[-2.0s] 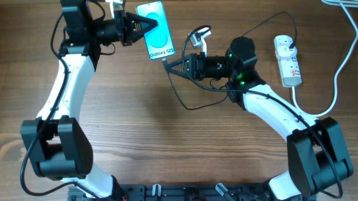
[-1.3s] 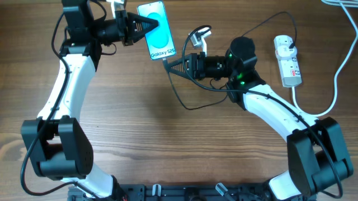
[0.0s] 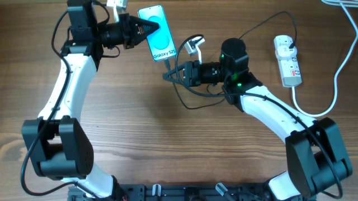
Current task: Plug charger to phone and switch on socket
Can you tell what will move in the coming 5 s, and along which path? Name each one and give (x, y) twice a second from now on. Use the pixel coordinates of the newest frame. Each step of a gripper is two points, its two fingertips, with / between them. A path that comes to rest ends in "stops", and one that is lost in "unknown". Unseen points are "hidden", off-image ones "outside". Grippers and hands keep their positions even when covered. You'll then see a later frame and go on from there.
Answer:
Galaxy S25 phone with turquoise screen: (157, 33) (160, 39) (161, 43) (162, 52) (170, 55) (178, 73) (204, 85) (202, 89) (203, 90) stops
black charger cable: (229, 71) (229, 73) (229, 75) (230, 78) (232, 79) (233, 86) (249, 83) (249, 84) (249, 84) (251, 84) (252, 84)
robot's left gripper: (158, 26)/(158, 26) (161, 32)/(161, 32) (163, 41)/(163, 41) (163, 50)/(163, 50) (160, 43)/(161, 43) (180, 69)/(180, 69) (206, 82)/(206, 82) (203, 86)/(203, 86) (202, 89)/(205, 87) (198, 91)/(202, 89) (197, 92)/(201, 89)
robot's right gripper: (164, 77)/(164, 77) (164, 73)/(165, 73) (164, 80)/(164, 80) (165, 86)/(165, 86) (169, 78)/(172, 78) (247, 56)/(255, 59) (268, 83)/(281, 88) (267, 86)/(280, 91) (266, 85)/(281, 91) (261, 86)/(275, 93) (261, 90)/(275, 97)

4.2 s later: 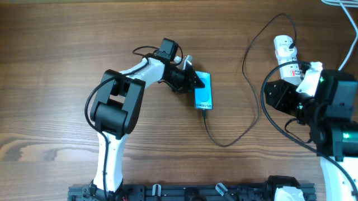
robot's left gripper: (201, 89)/(204, 87) (198, 91)/(201, 89) (197, 91)/(201, 89) (197, 92)/(201, 89) (180, 95)/(184, 94) (118, 78)/(124, 77) (47, 158)/(84, 139) (36, 195)/(69, 180) (34, 199)/(66, 185) stops
robot's right gripper: (265, 85)/(280, 91) (260, 90)/(275, 97) (261, 90)/(275, 97) (260, 90)/(275, 97) (269, 86)/(276, 90) (309, 58)/(309, 59) (301, 66)/(301, 66) (305, 57)/(305, 57) (296, 57)/(296, 57) (295, 57)/(295, 57) (280, 63)/(280, 64)

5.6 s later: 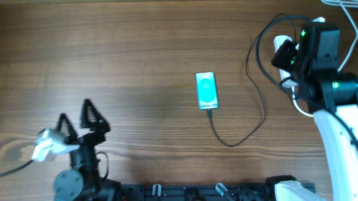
robot's left gripper: (62, 114)/(86, 100) (93, 115)/(116, 103) (93, 115)/(117, 104) (93, 115)/(117, 104) (93, 115)/(117, 104) (93, 115)/(117, 104) (93, 115)/(117, 104) (87, 111)/(113, 103) (95, 108)/(124, 106) stops
robot's right gripper: (287, 50)/(288, 50) (274, 63)/(277, 63) (249, 84)/(282, 90) (272, 89)/(309, 85) (267, 99)/(299, 96) (263, 102)/(292, 102) stops

